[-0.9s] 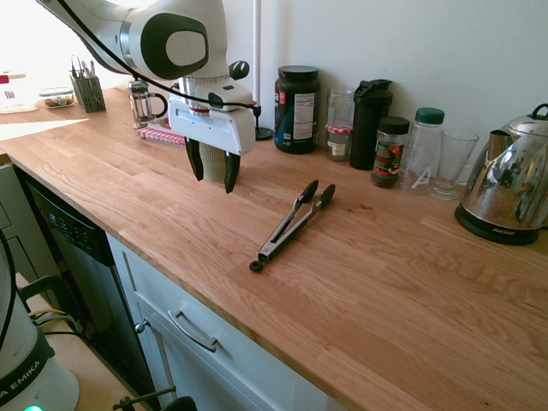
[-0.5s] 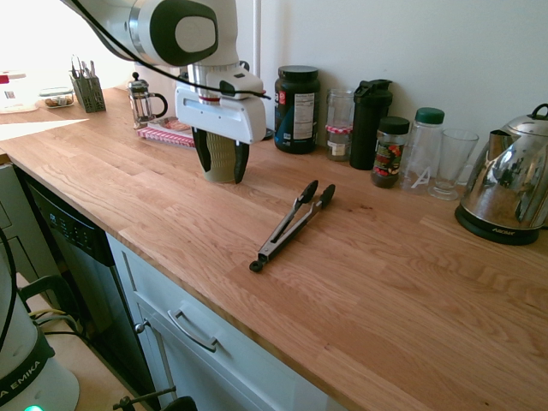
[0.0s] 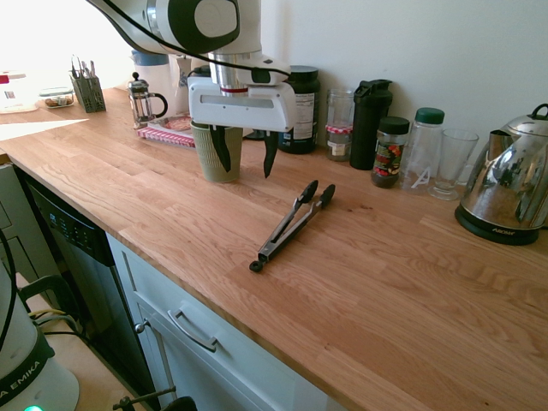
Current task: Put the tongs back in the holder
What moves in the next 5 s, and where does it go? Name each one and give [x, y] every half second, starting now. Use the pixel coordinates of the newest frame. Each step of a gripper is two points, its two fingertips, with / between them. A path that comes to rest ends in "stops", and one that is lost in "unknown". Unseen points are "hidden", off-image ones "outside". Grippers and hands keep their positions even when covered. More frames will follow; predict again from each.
black and silver tongs: [293, 223] [293, 223] [293, 223] [292, 223] [287, 223] [285, 223] [282, 198] [271, 125] [236, 34] [224, 29] [238, 44]
gripper: [269, 173]/[233, 168] [293, 191]/[257, 184] [301, 198]/[266, 191] [302, 204]/[267, 196] [297, 203]/[271, 198] [288, 208]/[282, 206] [286, 200]/[286, 200] [277, 111]/[277, 111] [241, 10]/[241, 10] [229, 12]/[229, 12] [241, 27]/[241, 27]

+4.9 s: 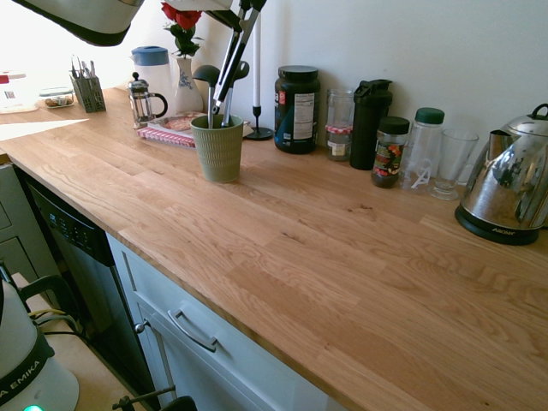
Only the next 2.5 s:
black and silver tongs: [237, 41] [246, 67] [244, 92] [238, 104] [238, 109] [239, 110]
gripper: [240, 26]/[240, 26] [249, 50]/[249, 50] [244, 73]/[244, 73] [236, 92]/[236, 92] [231, 91]/[231, 91] [224, 81]/[213, 78]

